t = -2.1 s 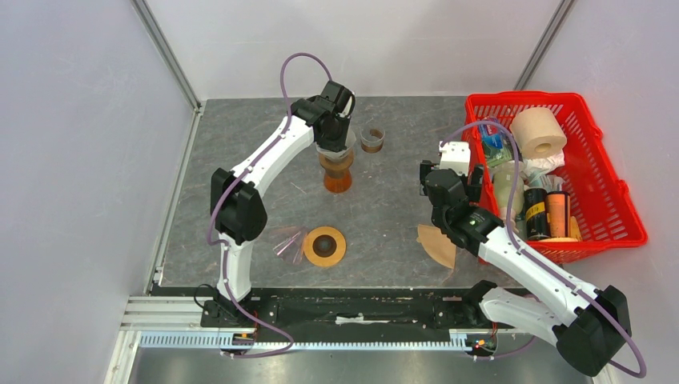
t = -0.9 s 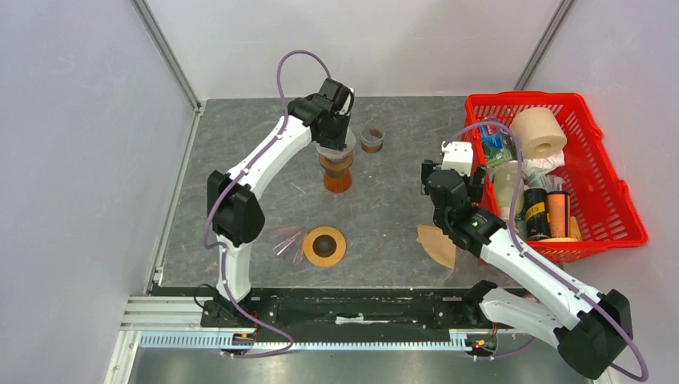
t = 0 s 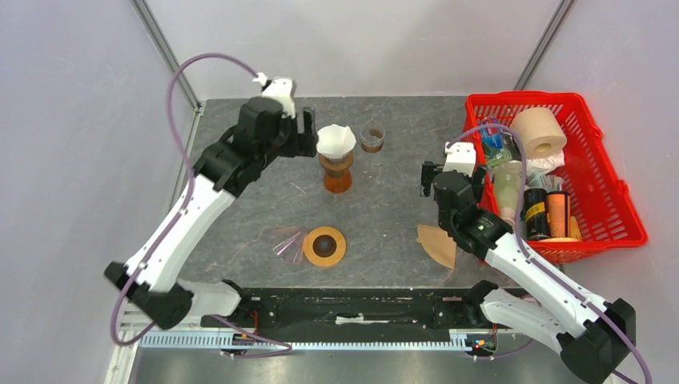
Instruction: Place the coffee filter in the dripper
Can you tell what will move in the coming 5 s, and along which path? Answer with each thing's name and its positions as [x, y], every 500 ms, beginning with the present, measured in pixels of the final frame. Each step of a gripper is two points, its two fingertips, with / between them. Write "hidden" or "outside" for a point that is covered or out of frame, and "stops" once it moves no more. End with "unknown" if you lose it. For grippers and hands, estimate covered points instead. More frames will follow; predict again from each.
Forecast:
wooden ring holder: [325, 246] [325, 246] [325, 246] [325, 246] [325, 246] [330, 244] [344, 239] [358, 217] [361, 212] stops
robot's left gripper: [286, 134]/[317, 137] [264, 175]/[293, 168] [258, 199]/[285, 187] [253, 207]/[280, 194] [253, 208]/[279, 195] [253, 209]/[279, 196] [258, 206]/[285, 194] [308, 198]/[329, 195] [342, 208]/[353, 207] [349, 208]/[352, 207] [350, 200]/[351, 200]
robot's right gripper: [433, 174]/[467, 176] [406, 190]/[437, 186] [356, 233]/[381, 221] [323, 244]/[343, 229] [323, 244]/[339, 231] [328, 240]/[332, 237] [345, 234]/[345, 234] [365, 211]/[365, 211] [369, 205]/[369, 205] [367, 202]/[367, 202] [362, 204]/[389, 190]

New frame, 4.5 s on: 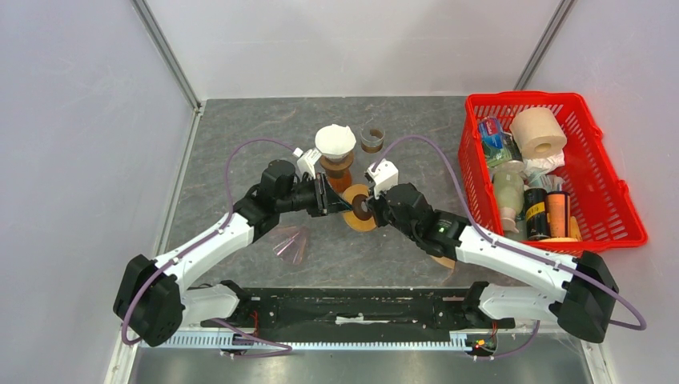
wooden ring holder: [361, 208] [358, 210] [355, 212] [356, 208] [358, 198] [359, 192] [363, 185] [393, 162] [411, 120] [385, 118] [375, 121]
robot's left gripper: [349, 208]/[352, 207] [350, 198]/[351, 198] [340, 210]/[340, 211] [341, 205]/[341, 206] [345, 201]/[345, 202] [347, 194]/[347, 194] [350, 182]/[342, 206] [349, 167]/[351, 201] [281, 138]/[312, 139] [255, 197]/[280, 184] [251, 212]/[274, 198]
robot's right gripper: [367, 201]/[367, 201] [363, 203]/[391, 190] [385, 200]/[414, 197] [377, 194]/[402, 204] [363, 187]/[378, 202] [363, 185]/[368, 194] [369, 177]/[369, 177] [414, 152]/[414, 153] [429, 112]/[430, 113] [395, 108]/[396, 109] [383, 112]/[384, 113]

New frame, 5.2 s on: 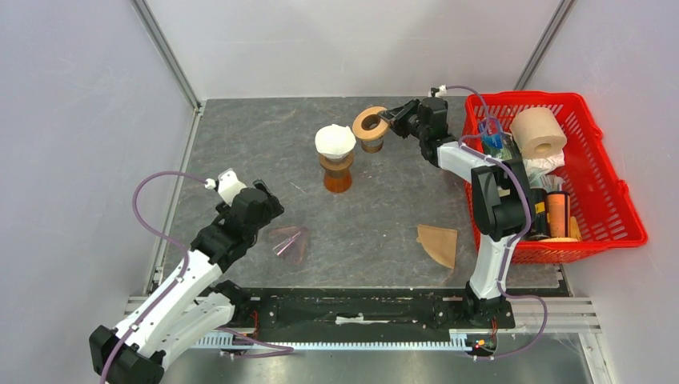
clear cone dripper: [290, 244] [290, 244] [290, 244] [290, 244] [290, 244] [291, 242] [308, 216] [342, 209] [376, 212] [389, 217] [389, 213]
robot's left gripper: [252, 213]/[275, 199] [252, 214]/[275, 199] [253, 213]/[276, 198] [252, 214]/[275, 199] [269, 234]/[291, 221] [291, 233]/[297, 230] [307, 220]/[307, 220] [348, 239]/[348, 239] [363, 233]/[363, 233] stops
robot's right gripper: [381, 114]/[382, 116] [379, 110]/[384, 118] [382, 113]/[392, 125] [392, 110]/[412, 124] [408, 121]/[433, 131] [417, 135]/[442, 145] [422, 145]/[447, 156] [419, 166]/[444, 175] [405, 178]/[430, 181] [381, 201]/[400, 198] [385, 213]/[389, 212]

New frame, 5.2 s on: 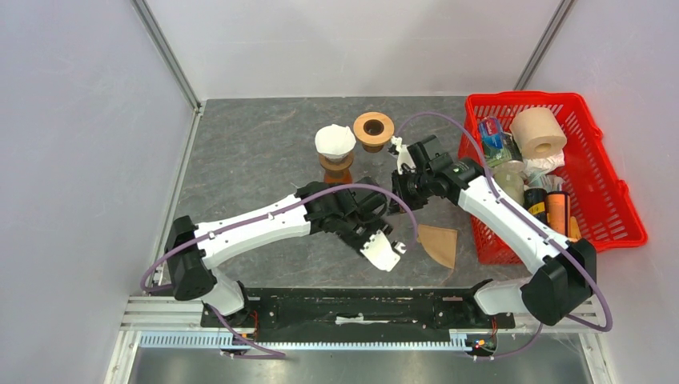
clear cone dripper: [388, 211] [401, 189] [390, 131] [379, 109] [376, 111] [375, 114] stops
robot's left gripper: [372, 223]/[361, 238] [360, 181]/[366, 215] [272, 128]/[304, 128] [306, 93]/[332, 94] [342, 94]/[360, 95] [357, 99]/[370, 100] [360, 108]/[366, 108] [362, 111]/[362, 111] stops
robot's right gripper: [389, 212]/[389, 212] [416, 184]/[416, 184] [402, 115]/[402, 115] [395, 104]/[395, 104] [392, 110]/[392, 110] [390, 112]/[390, 112] [388, 112]/[388, 112] stops

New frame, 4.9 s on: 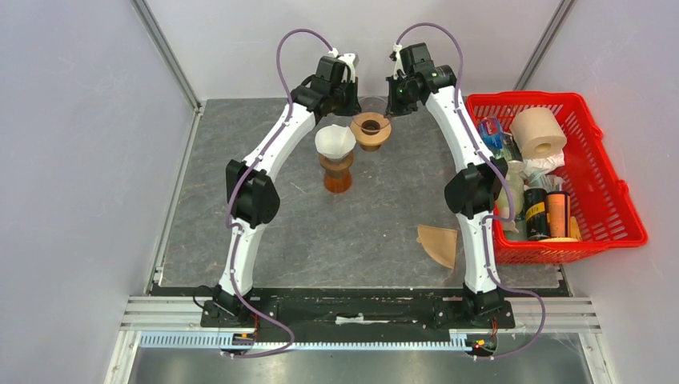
robot's left gripper: [360, 113]/[360, 113] [360, 112]/[360, 112] [359, 111]/[361, 111] [358, 118]/[366, 118] [345, 114]/[369, 115] [343, 98]/[368, 100] [281, 121]/[312, 125] [263, 160]/[293, 159] stops
robot's right gripper: [388, 117]/[388, 117] [387, 116]/[387, 116] [385, 114]/[385, 114] [373, 117]/[381, 117] [368, 103]/[394, 106] [377, 90]/[406, 91] [405, 161]/[436, 160] [412, 239]/[439, 231] [421, 245]/[435, 242] [425, 246]/[430, 245] [423, 246]/[423, 246]

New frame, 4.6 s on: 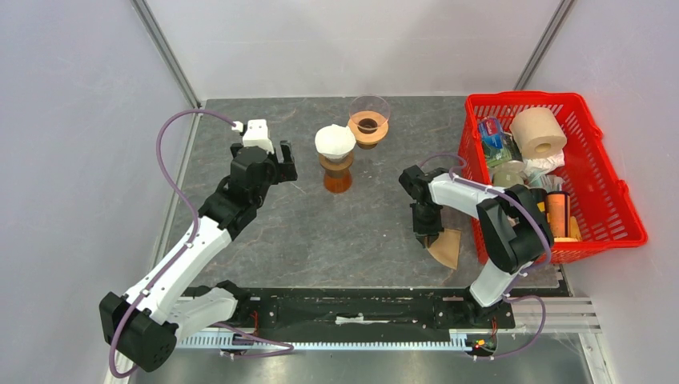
brown paper coffee filter: [443, 246] [436, 248] [387, 243] [383, 243] [379, 243] [373, 245] [370, 246] [368, 248] stops
robot's left gripper: [261, 159]/[292, 157] [257, 158]/[288, 155] [264, 170]/[292, 164] [294, 220]/[315, 217] [340, 244]/[358, 244] [347, 239]/[366, 235] [351, 235]/[370, 231] [351, 234]/[369, 229] [348, 231]/[367, 226] [353, 234]/[373, 231] [350, 234]/[370, 230]
robot's right gripper: [425, 246]/[428, 246] [417, 247]/[417, 247] [363, 238]/[363, 238] [376, 230]/[393, 230] [382, 227]/[398, 234] [373, 226]/[385, 234] [368, 228]/[380, 236] [371, 230]/[384, 238] [372, 230]/[385, 239] [372, 237]/[385, 246] [367, 237]/[378, 246]

